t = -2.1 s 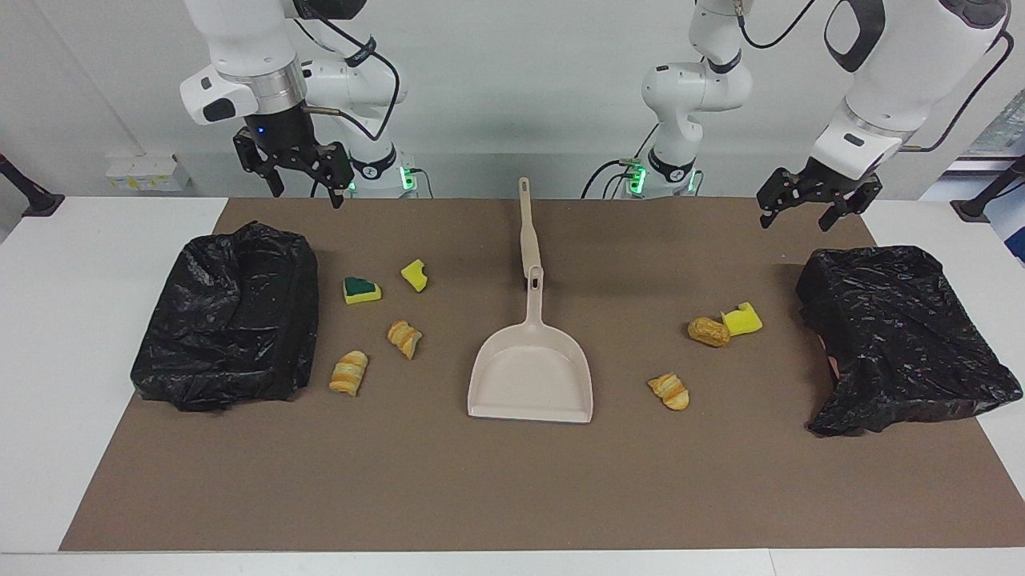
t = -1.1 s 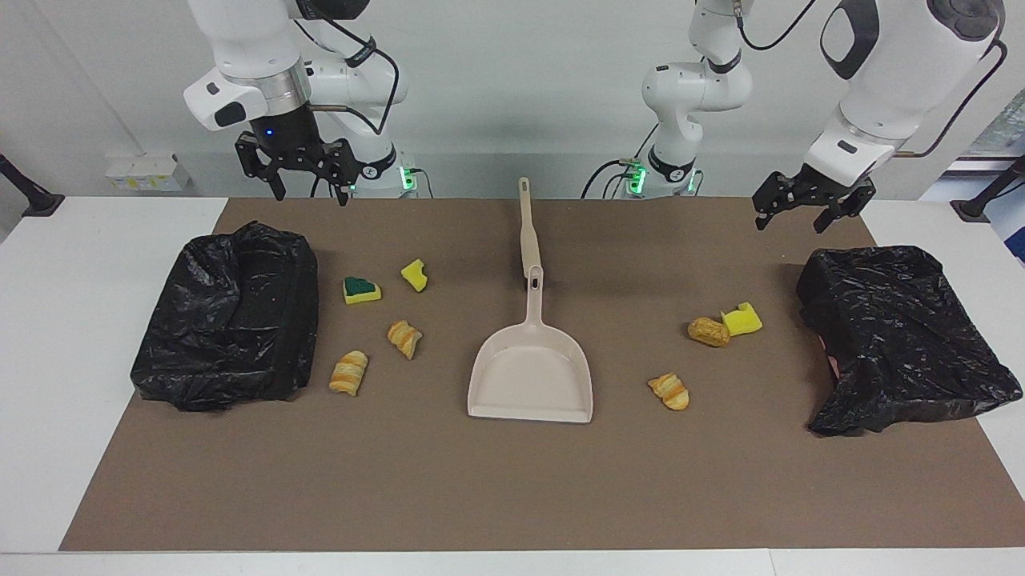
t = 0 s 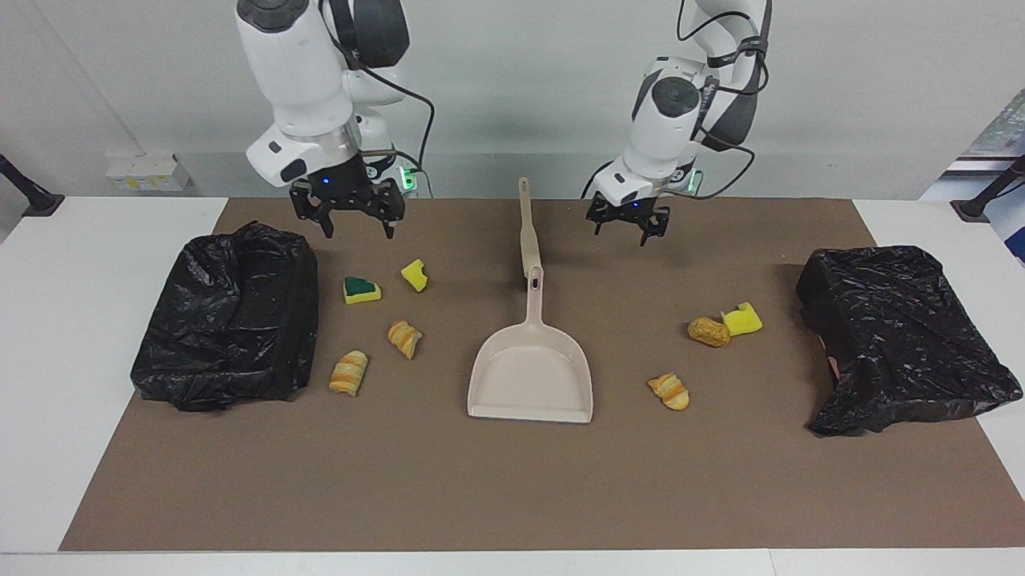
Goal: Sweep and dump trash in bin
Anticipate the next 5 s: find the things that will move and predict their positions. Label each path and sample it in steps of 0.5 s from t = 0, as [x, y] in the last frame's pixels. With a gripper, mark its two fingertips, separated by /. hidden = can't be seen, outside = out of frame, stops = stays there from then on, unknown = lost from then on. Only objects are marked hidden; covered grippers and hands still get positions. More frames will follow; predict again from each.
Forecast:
beige dustpan: [530, 366] [530, 366] [530, 366] [530, 366] [530, 366] [529, 371] [536, 379] [536, 370] [527, 349] [527, 328] [527, 330]
beige hand brush: [528, 235] [528, 235] [528, 235] hidden hidden hidden [528, 235] [530, 245] [560, 253] [632, 274] [723, 292]
robot's left gripper: [600, 234]/[642, 244] [532, 217]/[570, 225] [502, 208]/[538, 215] [505, 216]/[537, 221] [520, 222]/[529, 223] [521, 223]/[533, 224] [521, 225]/[537, 227] [525, 225]/[536, 226] [550, 229]/[561, 228] [613, 249]/[624, 246] [699, 275]/[710, 270]
robot's right gripper: [332, 233]/[388, 234] [445, 277]/[494, 280] [503, 277]/[549, 278] [517, 289]/[555, 290] [522, 291]/[543, 291] [523, 293]/[538, 293] [489, 304]/[503, 299] [454, 322]/[464, 311] [438, 326]/[443, 313] stops

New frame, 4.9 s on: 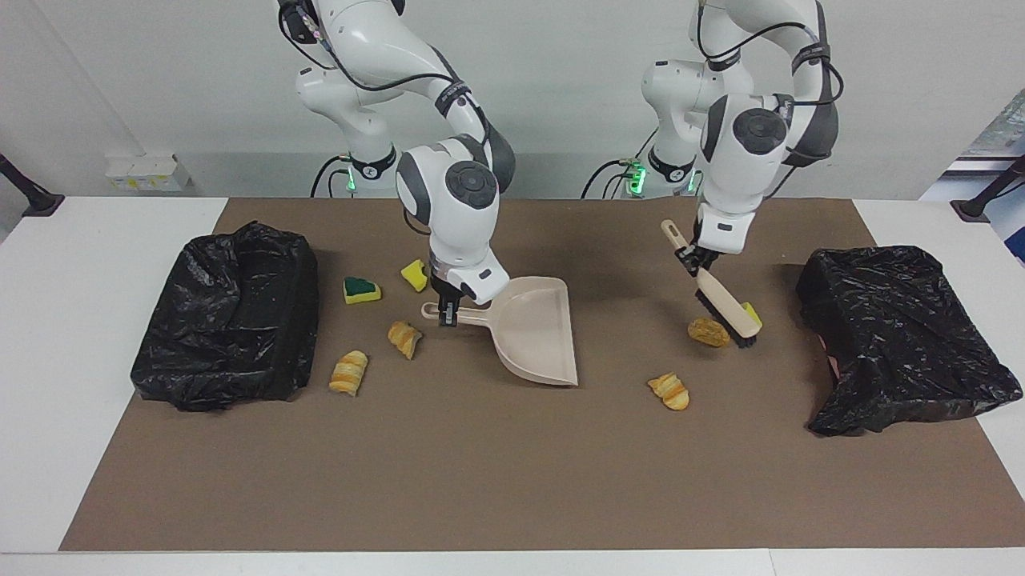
beige dustpan: [527, 328] [532, 346] [536, 349] [538, 350] [538, 350] [536, 350] [536, 350] [536, 350] [536, 350] [534, 352] [513, 351]
beige hand brush: [716, 291] [781, 301] [742, 303] [682, 314] [626, 322] [597, 322] [664, 346] [692, 362] [638, 348] [589, 325] [611, 318]
brown oval bread roll: [708, 331] [708, 331] [693, 337] [649, 343] [591, 335] [544, 319] [541, 320] [541, 320] [542, 320] [541, 319] [520, 317]
yellow sponge piece: [741, 320] [741, 320] [721, 327] [670, 346] [609, 357] [545, 351] [535, 355] [535, 355] [531, 352] [518, 344] [497, 343]
striped croissant piece: [669, 390] [669, 390] [669, 390] [669, 393] [667, 397] [666, 398] [666, 398] [656, 398] [602, 389] [530, 374] [509, 375]
robot's left gripper: [690, 273]/[700, 268] [762, 279]/[773, 276] [735, 283]/[746, 281] [666, 292]/[677, 290] [617, 303]/[628, 303] [577, 292]/[589, 293] [663, 321]/[675, 321] [693, 338]/[705, 340] [637, 321]/[649, 325] [590, 298]/[602, 302] [620, 291]/[632, 293]
robot's right gripper: [444, 326]/[445, 312] [449, 339]/[451, 325] [455, 341]/[457, 328] [457, 343]/[459, 330] [457, 344]/[459, 330] [455, 344]/[457, 331] [455, 345]/[456, 331] [455, 344]/[456, 331] [455, 344]/[456, 331] [454, 345]/[456, 331] [436, 350]/[438, 336]

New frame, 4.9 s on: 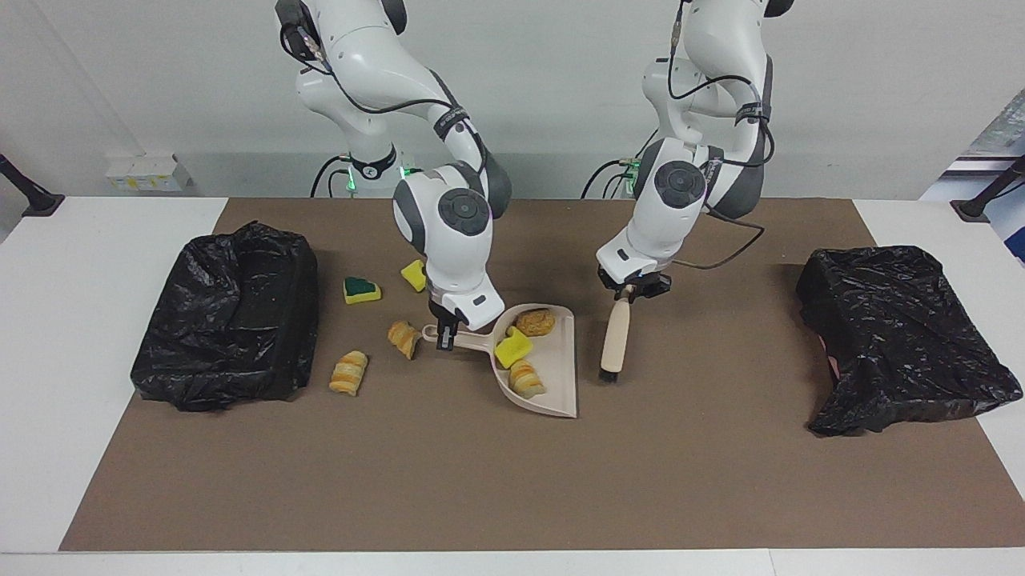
beige dustpan: [528, 355] [467, 338] [379, 303] [273, 272] [206, 266] [205, 275] [216, 264] [204, 247] [235, 261] [304, 323] [397, 393]
beige hand brush: [617, 326] [593, 292] [566, 264] stops
brown oval bread roll: [535, 322] [476, 303] [391, 269] [289, 240] [220, 235] [236, 250] [282, 264] [281, 265] hidden [280, 266] [280, 266]
yellow sponge piece: [512, 347] [451, 329] [361, 295] [259, 266] [188, 256] [198, 267] [250, 278] [238, 287] hidden [232, 291] [232, 291]
striped croissant piece: [525, 379] [461, 361] [371, 325] [267, 295] [196, 286] [209, 299] [272, 301] stops
robot's left gripper: [617, 299]/[629, 302] [597, 268]/[609, 267] [555, 242]/[565, 242] [550, 247]/[582, 246] [607, 273]/[648, 275] [689, 279]/[735, 285] [752, 249]/[806, 253] [796, 229]/[850, 231] [793, 223]/[848, 225] stops
robot's right gripper: [445, 348]/[447, 335] [389, 340]/[392, 326] [280, 292]/[286, 279] [171, 266]/[177, 253] [87, 247]/[95, 234] [92, 242]/[100, 229] [112, 213]/[120, 199] [72, 167]/[83, 154] [130, 191]/[143, 181] [224, 231]/[242, 224] [354, 289]/[373, 286]

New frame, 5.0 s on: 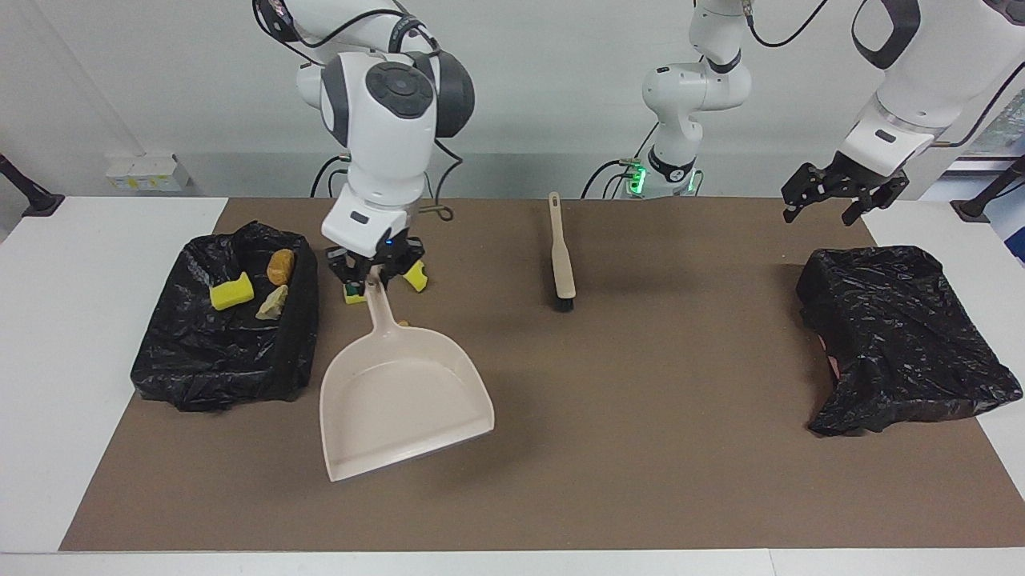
beige dustpan: [400, 395] [500, 416] [569, 414] [582, 411] [580, 411] [580, 411] [580, 411] [580, 411] [580, 412] [589, 415] [617, 419]
robot's left gripper: [791, 218]/[845, 220] [790, 215]/[844, 217] [780, 214]/[834, 217] [767, 218]/[820, 221] [755, 227]/[809, 231] [732, 258]/[786, 264] [661, 303]/[713, 306] [573, 331]/[620, 332] [545, 341]/[588, 341] [565, 348]/[580, 347] [614, 345]/[630, 347]
robot's right gripper: [360, 291]/[379, 288] [485, 320]/[503, 320] [557, 324]/[573, 324] [563, 327]/[578, 326] [556, 326]/[583, 325] [542, 299]/[589, 298] [531, 225]/[576, 223] [539, 208]/[580, 206] [537, 213]/[575, 212] [544, 216]/[564, 216] [551, 210]/[561, 210]

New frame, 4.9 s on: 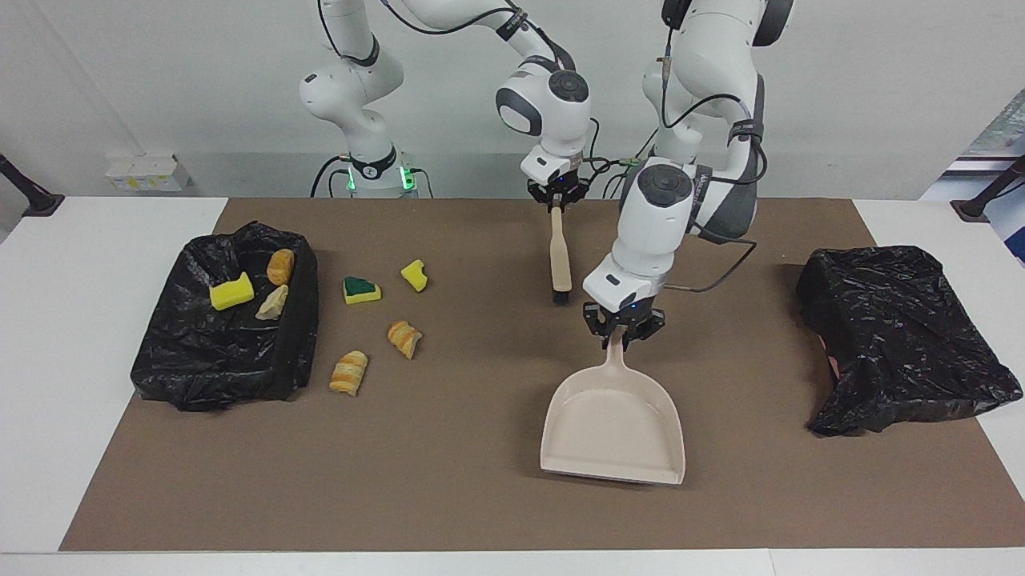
beige dustpan: [613, 421] [645, 408] [626, 383] [631, 360] [610, 333] [593, 317] [584, 312] [583, 310] [580, 310] [576, 307] [572, 301]
beige hand brush: [559, 251] [508, 238] [438, 242] [372, 248] [356, 240] [360, 248] [393, 270] [447, 276] [506, 266] [514, 254] [472, 236]
green and yellow sponge piece: [362, 290] [362, 290] [362, 290] [362, 290] [362, 290] [369, 294] [405, 310] [468, 316] [528, 299] [547, 284] [544, 278]
small yellow sponge piece: [415, 275] [415, 275] [415, 275] [415, 275] [415, 275] [415, 275] [425, 275] [451, 269] [469, 263] stops
robot's left gripper: [607, 346]/[623, 348] [671, 333]/[688, 340] [687, 333]/[698, 346] [697, 326]/[704, 340] [676, 300]/[681, 313] [649, 290]/[654, 302] [641, 285]/[645, 298] [641, 285]/[645, 297] [637, 287]/[642, 299] stops
robot's right gripper: [550, 211]/[561, 211] [513, 198]/[524, 200] [454, 197]/[464, 201] [395, 202]/[405, 208] [376, 195]/[385, 201] [377, 205]/[386, 211] [406, 227]/[417, 232] [448, 234]/[459, 236] [489, 219]/[500, 218] [508, 209]/[519, 207] [483, 187]/[494, 191]

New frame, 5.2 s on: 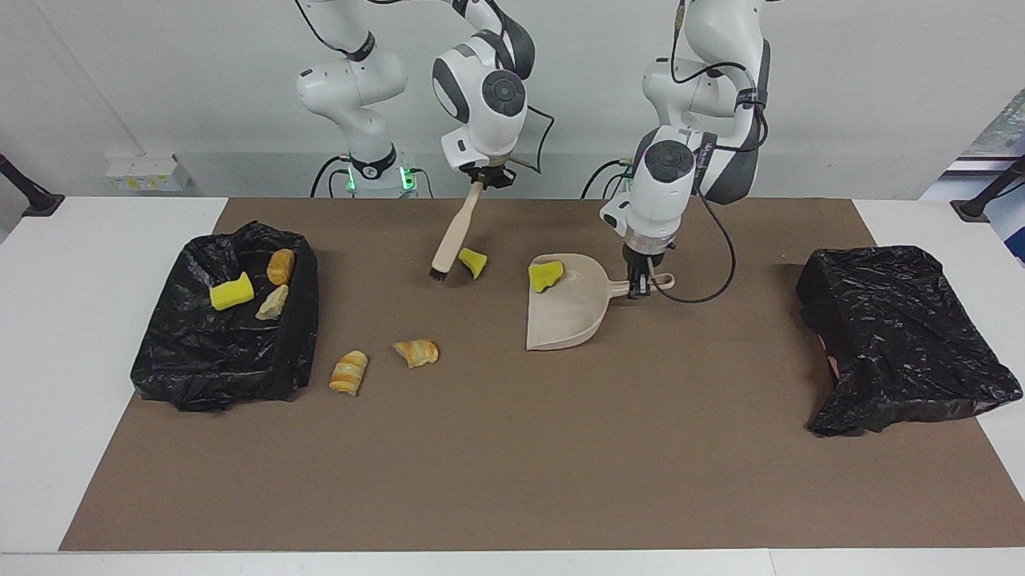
beige dustpan: [570, 299] [559, 293] [559, 291] [562, 294] [568, 301] [570, 312] [567, 317] stops
beige hand brush: [458, 229] [450, 229] [488, 261] [504, 284] [470, 304] [365, 343] [327, 344] [345, 347] [456, 325] [520, 292] [520, 282]
green and yellow sponge piece: [544, 275] [537, 267] [535, 266] [550, 272] [554, 280] [554, 291] [549, 296] [549, 296] [549, 296] [563, 288] [564, 293]
small yellow sponge piece: [472, 262] [472, 262] [507, 278] [547, 303] [562, 317] [570, 326] [570, 330] [570, 330] [570, 330] [587, 330] [589, 336]
striped croissant piece: [416, 352] [416, 352] [416, 352] [416, 352] [416, 352] [416, 352] [416, 352] [416, 352] [500, 335] [563, 308] [562, 315]
long striped bread piece: [348, 373] [348, 373] [348, 373] [348, 373] [348, 373] [348, 373] [348, 373] [366, 374] [477, 348] [544, 315] [541, 317]
robot's right gripper: [475, 182]/[486, 187] [470, 186]/[479, 191] [501, 219]/[511, 222] [534, 233]/[546, 235] [472, 252]/[484, 254] [372, 289]/[385, 292] [336, 290]/[348, 293] [345, 293]/[358, 294] [445, 277]/[456, 276] [500, 247]/[511, 245] [502, 233]/[513, 231]

